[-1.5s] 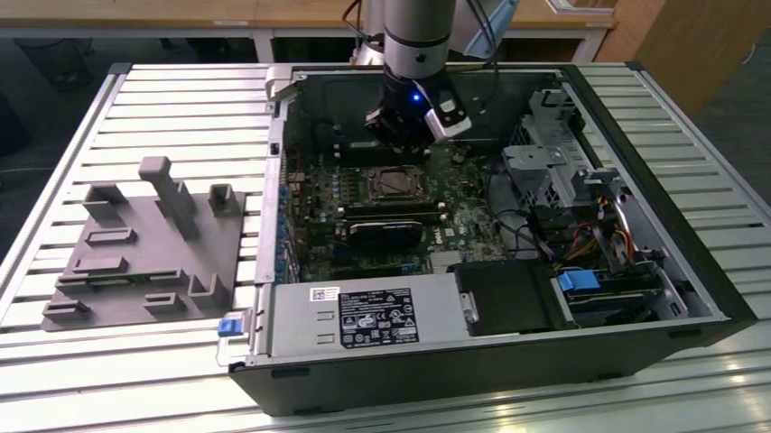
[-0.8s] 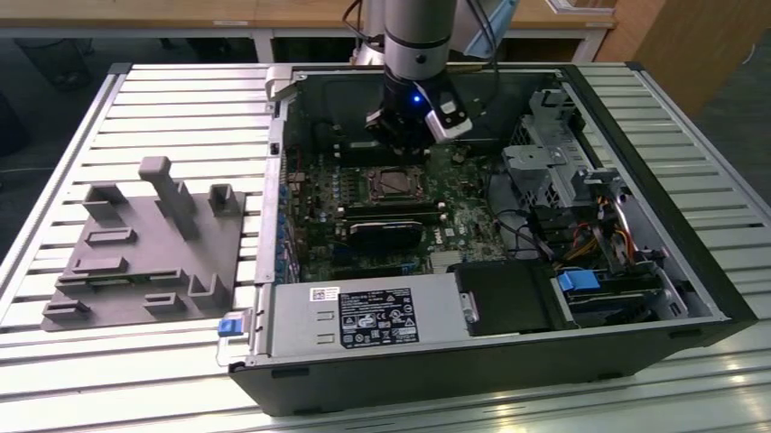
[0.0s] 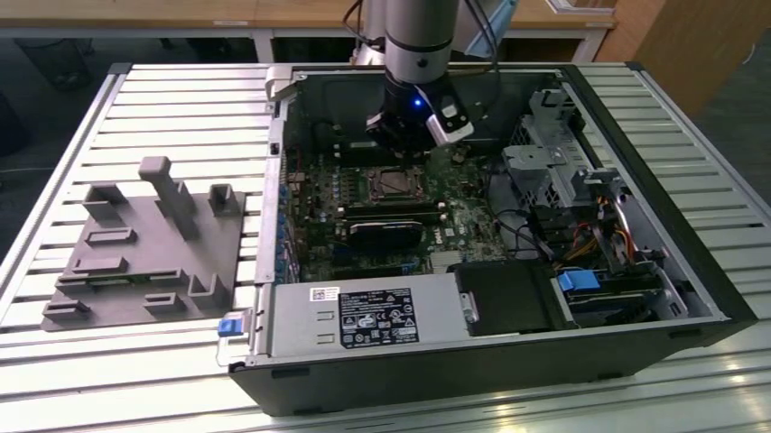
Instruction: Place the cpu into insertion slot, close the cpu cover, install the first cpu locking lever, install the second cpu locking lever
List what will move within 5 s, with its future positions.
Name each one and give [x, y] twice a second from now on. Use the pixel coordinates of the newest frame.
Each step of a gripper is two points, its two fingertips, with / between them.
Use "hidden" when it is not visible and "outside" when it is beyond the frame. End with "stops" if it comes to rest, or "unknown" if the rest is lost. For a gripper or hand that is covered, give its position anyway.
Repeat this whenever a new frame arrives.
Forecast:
gripper: [406, 174]/[406, 174] [407, 176]/[407, 176] [407, 177]/[407, 177] [408, 172]/[407, 172] [408, 168]/[408, 168] [409, 173]/[409, 173] [411, 181]/[411, 181] [410, 185]/[410, 185] [411, 189]/[411, 189] [409, 193]/[409, 193] [401, 194]/[401, 194]

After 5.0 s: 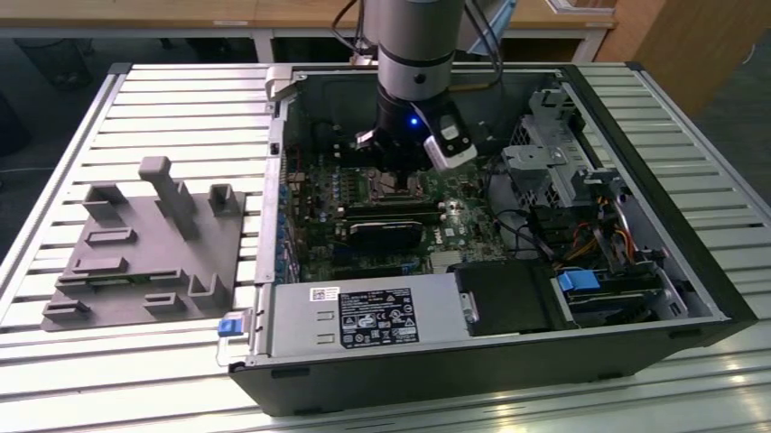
metal CPU locking lever: [408, 188] [406, 188] [404, 189] [402, 190] [400, 191] [398, 192] [397, 192] [395, 194] stops
gripper: [401, 194]/[401, 194] [394, 195]/[394, 195] [390, 197]/[390, 197] [388, 201]/[388, 201] [387, 202]/[387, 202] [386, 201]/[386, 201] [384, 204]/[384, 204] [380, 205]/[379, 205] stops

